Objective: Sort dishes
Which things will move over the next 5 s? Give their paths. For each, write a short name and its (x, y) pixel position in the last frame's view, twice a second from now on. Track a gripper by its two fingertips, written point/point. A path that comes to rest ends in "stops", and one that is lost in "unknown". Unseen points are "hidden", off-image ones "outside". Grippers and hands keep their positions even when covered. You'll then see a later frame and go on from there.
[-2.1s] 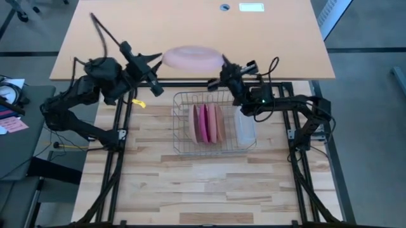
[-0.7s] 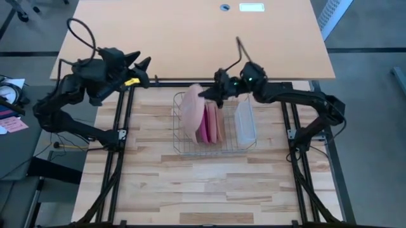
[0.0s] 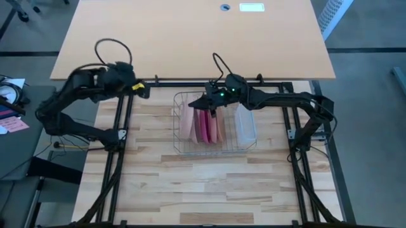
robot's left gripper: (138, 80)/(147, 83) (150, 106)/(158, 108) (163, 117)/(170, 118) (169, 116)/(175, 117) stops
robot's right gripper: (189, 106)/(189, 106) (187, 108)/(187, 108) (185, 109)/(185, 109) (185, 108)/(185, 108) (180, 113)/(180, 113) (180, 114)/(180, 114) (181, 117)/(181, 117) (182, 120)/(182, 120) (182, 120)/(183, 121) (181, 120)/(183, 120) (178, 117)/(182, 118)

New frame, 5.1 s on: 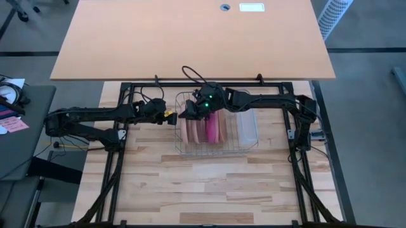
robot's left gripper: (170, 117)/(177, 118) (170, 117)/(177, 118) (170, 117)/(177, 118) (171, 120)/(177, 121) (169, 118)/(175, 119) (167, 86)/(172, 92) (166, 67)/(168, 70) (173, 76)/(174, 78) (176, 96)/(176, 96) (170, 106)/(170, 106) (174, 112)/(174, 112)
robot's right gripper: (178, 117)/(182, 119) (180, 120)/(186, 123) (179, 120)/(184, 122) (184, 114)/(185, 116) (210, 95)/(208, 95) (249, 84)/(250, 79) (268, 85)/(269, 80) (283, 91)/(283, 91) (293, 91)/(293, 91) (288, 95)/(288, 95) (274, 107)/(274, 107)

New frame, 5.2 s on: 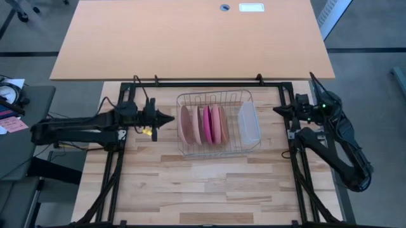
robot's left gripper: (175, 117)/(175, 117) (175, 132)/(175, 132) (175, 139)/(175, 139) (175, 131)/(175, 131) (173, 129)/(173, 129) (171, 126)/(171, 126) (171, 131)/(171, 131) (167, 128)/(167, 128) (162, 127)/(162, 127) stops
robot's right gripper: (272, 108)/(272, 108) (280, 107)/(280, 107) (275, 97)/(275, 97) (261, 107)/(261, 107) (255, 121)/(255, 121) (254, 128)/(254, 128) (254, 130)/(254, 130) stops

